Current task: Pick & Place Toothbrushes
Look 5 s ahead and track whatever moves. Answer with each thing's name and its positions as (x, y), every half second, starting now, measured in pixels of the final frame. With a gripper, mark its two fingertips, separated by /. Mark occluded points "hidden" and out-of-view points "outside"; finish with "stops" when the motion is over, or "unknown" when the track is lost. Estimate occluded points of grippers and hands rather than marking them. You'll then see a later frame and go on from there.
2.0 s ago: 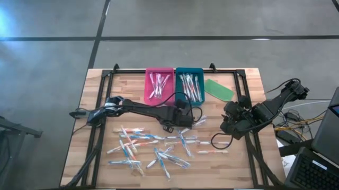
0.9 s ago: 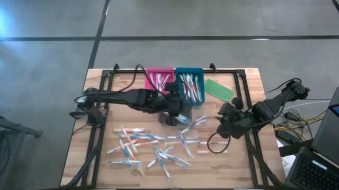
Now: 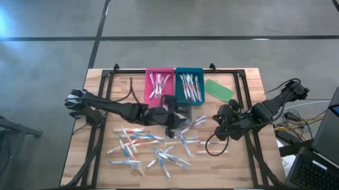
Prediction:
orange and white wrapped toothbrush: (213, 152) (213, 152) (213, 152) (213, 152) (213, 152) (213, 152) (213, 152) (213, 152) (211, 153) (204, 156) (197, 159)
robot's left gripper: (186, 111)/(186, 118) (167, 110)/(168, 117) (154, 106)/(155, 113) (152, 109)/(153, 115) stops
robot's right gripper: (212, 118)/(213, 117) (209, 116)/(210, 114) (207, 117)/(209, 113) (203, 110)/(206, 104) (194, 128)/(195, 122) (203, 150)/(204, 146) (207, 159)/(208, 154) (209, 158)/(210, 154) (208, 155)/(209, 151) (207, 157)/(207, 157) (195, 160)/(195, 159)

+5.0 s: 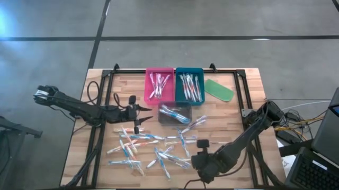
orange and white wrapped toothbrush: (197, 159) (189, 152) (182, 144) (175, 137) (175, 137) (175, 136) (176, 131) (178, 125) (179, 122) stops
robot's left gripper: (152, 110)/(153, 116) (154, 122)/(153, 127) (156, 136)/(154, 139) (170, 143)/(168, 147) (173, 148)/(172, 151) (171, 151)/(170, 151) (170, 141)/(170, 142) (177, 125)/(176, 126) (179, 119)/(179, 120) stops
robot's right gripper: (195, 160)/(195, 159) (183, 142)/(183, 142) (172, 139)/(172, 139) (172, 139)/(172, 139) (172, 139)/(172, 139) (171, 141)/(170, 140) (176, 143)/(177, 139) (188, 137)/(189, 136) (194, 121)/(194, 120) (189, 126)/(189, 126) (178, 143)/(178, 143)

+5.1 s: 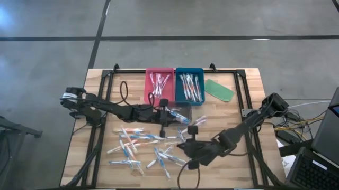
orange and white wrapped toothbrush: (179, 121) (179, 123) (179, 123) (179, 123) (179, 123) (179, 123) (179, 123) (179, 123) (181, 123) (192, 117) (193, 101)
robot's right gripper: (177, 145)/(177, 145) (184, 138)/(184, 138) (190, 127)/(190, 127) (186, 123)/(187, 116) (183, 126)/(184, 118) (176, 127)/(177, 120) (173, 122)/(173, 120) (173, 121)/(174, 121) (174, 121)/(174, 121) (194, 116)/(194, 115) (194, 99)/(195, 98)

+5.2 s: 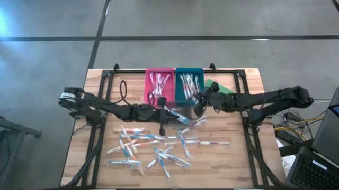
orange and white wrapped toothbrush: (194, 94) (196, 83) (194, 79) (192, 82) (192, 85) stops
robot's left gripper: (179, 117)/(179, 117) (179, 116)/(179, 116) (172, 112)/(172, 113) (160, 108)/(160, 109) (155, 107)/(155, 107) (155, 107)/(155, 107) (155, 107)/(155, 107) (155, 107)/(155, 108) (154, 108)/(154, 108) (153, 98)/(153, 99) (153, 96)/(153, 97)
robot's right gripper: (193, 94)/(194, 94) (195, 85)/(195, 85) (195, 82)/(196, 82) (188, 87)/(188, 87) (189, 90)/(190, 90) (189, 89)/(192, 89) (188, 83)/(192, 82) (190, 59)/(193, 57) (202, 55)/(203, 54) (211, 83)/(211, 82) (213, 102)/(213, 102)

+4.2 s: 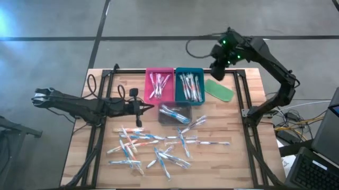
robot's left gripper: (154, 105)/(154, 105) (152, 97)/(153, 97) (153, 96)/(153, 97) (152, 98)/(152, 99) (152, 107)/(152, 107) (151, 117)/(151, 117) stops
robot's right gripper: (210, 68)/(211, 67) (213, 92)/(213, 92) (212, 110)/(212, 110) (215, 128)/(215, 127) (211, 141)/(211, 141) (213, 142)/(213, 138) (210, 145)/(211, 139) (210, 145)/(211, 140) (210, 144)/(210, 141) (211, 144)/(211, 143) (207, 149)/(207, 148)

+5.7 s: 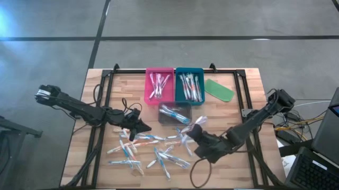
purple and white wrapped toothbrush: (191, 131) (180, 131) (178, 131) (178, 130) (178, 130) (178, 131) (179, 130) (179, 115) (170, 98) (161, 82) (158, 75)
robot's left gripper: (151, 129)/(151, 129) (152, 127)/(152, 128) (160, 127)/(160, 131) (170, 133)/(170, 137) (175, 137)/(174, 141) (174, 139)/(174, 140) (175, 137)/(175, 138) (176, 120)/(176, 121) (163, 90)/(164, 90) (156, 83)/(157, 83) (157, 85)/(157, 85)
robot's right gripper: (187, 134)/(187, 133) (177, 132)/(176, 132) (174, 132)/(174, 132) (174, 131)/(174, 131) (174, 130)/(173, 130) (174, 130)/(174, 130) (175, 131)/(173, 130) (181, 130)/(181, 128) (195, 115)/(199, 111) (213, 104)/(216, 102) (221, 102)/(223, 101)

